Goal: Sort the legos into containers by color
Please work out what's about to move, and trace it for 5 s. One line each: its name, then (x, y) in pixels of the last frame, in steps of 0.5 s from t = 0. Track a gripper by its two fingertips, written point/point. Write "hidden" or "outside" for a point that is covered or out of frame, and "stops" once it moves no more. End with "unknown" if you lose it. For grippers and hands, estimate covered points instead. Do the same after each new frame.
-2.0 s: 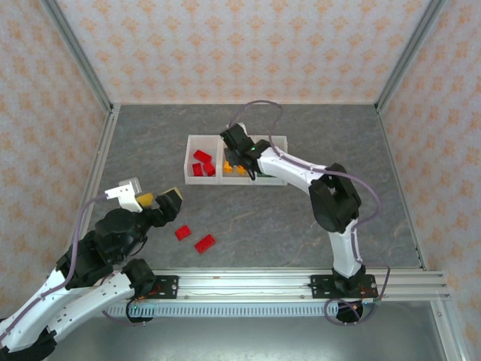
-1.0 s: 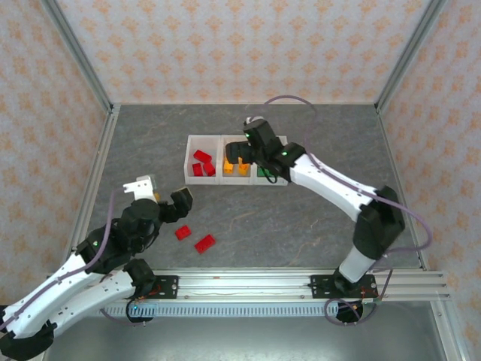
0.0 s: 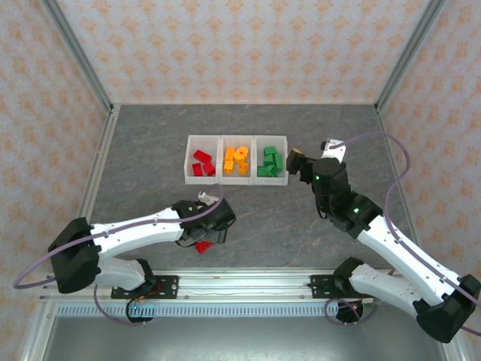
long red lego brick: (204, 244) (205, 245) (205, 247) (207, 244) (209, 229) (211, 215) hidden hidden hidden hidden (204, 152)
robot's left gripper: (193, 225)/(218, 231) (198, 236)/(221, 243) (202, 241)/(221, 245) (202, 243)/(216, 245) (205, 243)/(213, 244) (205, 203)/(212, 202) (197, 163)/(204, 162) (199, 154)/(206, 153) (194, 147)/(215, 143) (176, 171)/(202, 165) (174, 228)/(199, 217)
robot's right gripper: (297, 151)/(326, 157) (298, 151)/(328, 158) (297, 155)/(326, 161) (297, 155)/(326, 162) (298, 157)/(327, 164) (304, 157)/(333, 165) (309, 164)/(338, 172) (310, 169)/(339, 176) (309, 171)/(338, 179) (301, 173)/(330, 179) (291, 174)/(319, 179)

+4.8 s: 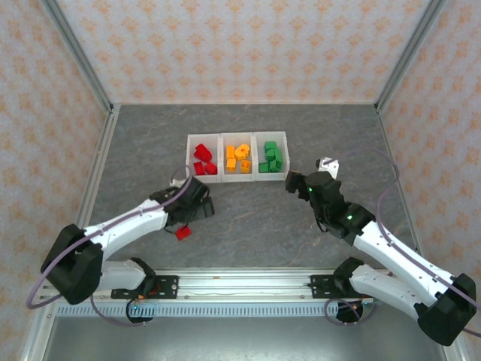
short red lego brick: (183, 232) hidden hidden hidden hidden hidden hidden hidden (200, 149) hidden (204, 163)
robot's left gripper: (180, 214)/(206, 207) (166, 238)/(187, 221) (165, 240)/(185, 226) (167, 239)/(184, 230) (169, 237)/(184, 229) (170, 237)/(183, 230) (171, 235)/(183, 230) (189, 187)/(199, 182) (187, 149)/(197, 145) (194, 155)/(207, 151) (176, 143)/(200, 133)

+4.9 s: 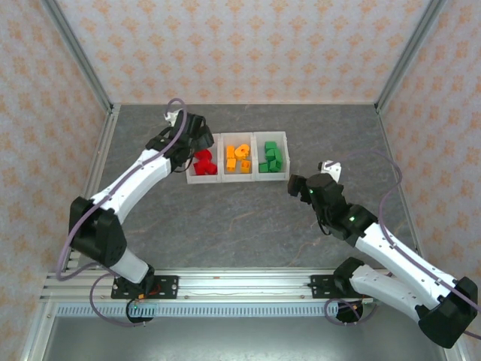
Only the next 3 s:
robot's left gripper: (182, 143)/(203, 135) (157, 160)/(182, 151) (146, 179)/(170, 170) (141, 178)/(168, 171) (137, 176)/(166, 170) (130, 181)/(158, 174) (132, 169)/(158, 162)
robot's right gripper: (297, 177)/(325, 183) (307, 168)/(336, 175) (318, 163)/(346, 169) (313, 170)/(341, 173) (334, 164)/(359, 173) stops

